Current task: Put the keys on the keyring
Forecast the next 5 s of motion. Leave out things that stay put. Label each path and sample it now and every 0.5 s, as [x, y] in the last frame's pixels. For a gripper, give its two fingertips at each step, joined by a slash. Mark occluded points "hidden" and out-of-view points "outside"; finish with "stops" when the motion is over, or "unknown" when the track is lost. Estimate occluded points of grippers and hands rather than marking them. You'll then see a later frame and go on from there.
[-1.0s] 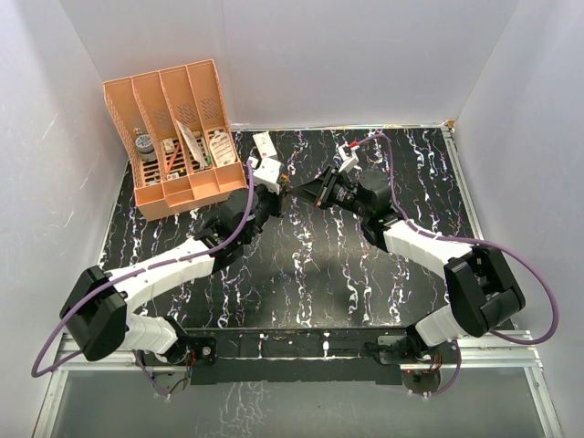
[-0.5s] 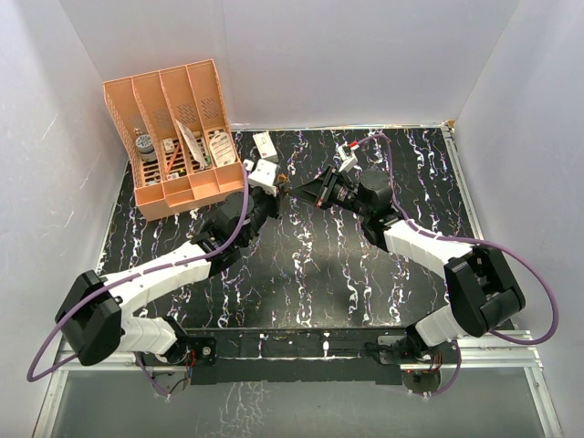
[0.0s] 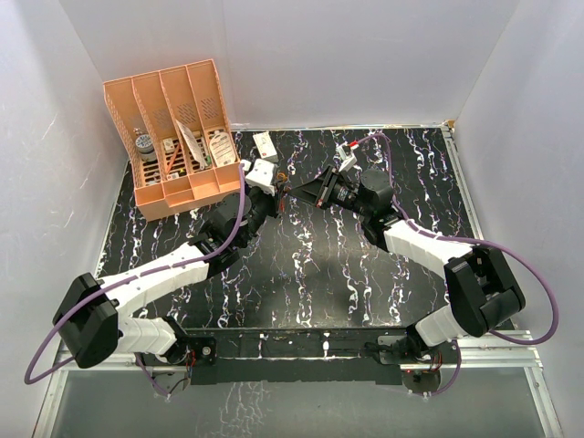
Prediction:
orange keyring with keys and red tag: [283, 188] [283, 187] [283, 186] [284, 186] [285, 185] [295, 190] [300, 193] [301, 196] [302, 198] [302, 197] [306, 195]
robot's left gripper: [281, 181]/[283, 181] [281, 180]/[283, 181] [281, 177]/[282, 177] [280, 176]/[282, 177] [285, 177]/[287, 178] [300, 186]/[302, 187] [304, 186]/[306, 187] [305, 188]/[307, 189] [306, 189]/[307, 190] [306, 189]/[307, 190] [295, 181]/[316, 195]
robot's right gripper: [289, 190]/[290, 190] [290, 189]/[290, 190] [293, 186]/[297, 187] [309, 179]/[320, 181] [321, 179]/[336, 178] [315, 175]/[325, 174] [304, 179]/[312, 177] [303, 178]/[309, 177] [304, 179]/[307, 178] stops

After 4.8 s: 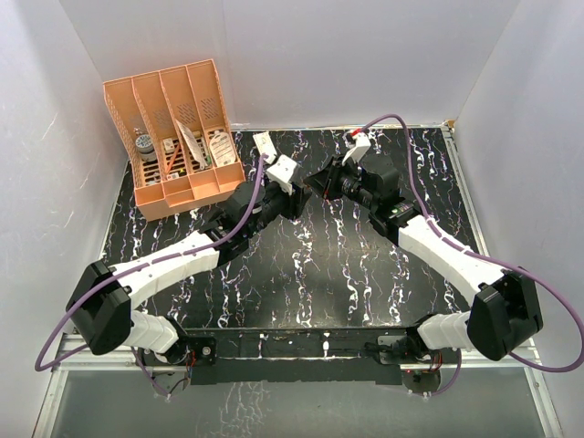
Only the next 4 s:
orange keyring with keys and red tag: [304, 193] [308, 198] [318, 197] [328, 195] [325, 202] [305, 226] [297, 226] [293, 223] [290, 221]
robot's left gripper: [301, 185]/[312, 192] [274, 174]/[301, 186] [227, 168]/[259, 170] [232, 171]/[264, 173] [230, 173]/[264, 175] [211, 170]/[247, 168] [213, 172]/[249, 170] [215, 169]/[253, 167] [212, 165]/[250, 163]
robot's right gripper: [306, 178]/[307, 178] [312, 176]/[313, 176] [325, 178]/[326, 178] [333, 181]/[334, 182] [335, 183]/[336, 183] [304, 204]/[305, 204] [299, 200]/[306, 200] [319, 174]/[348, 181] [362, 170]/[388, 191]

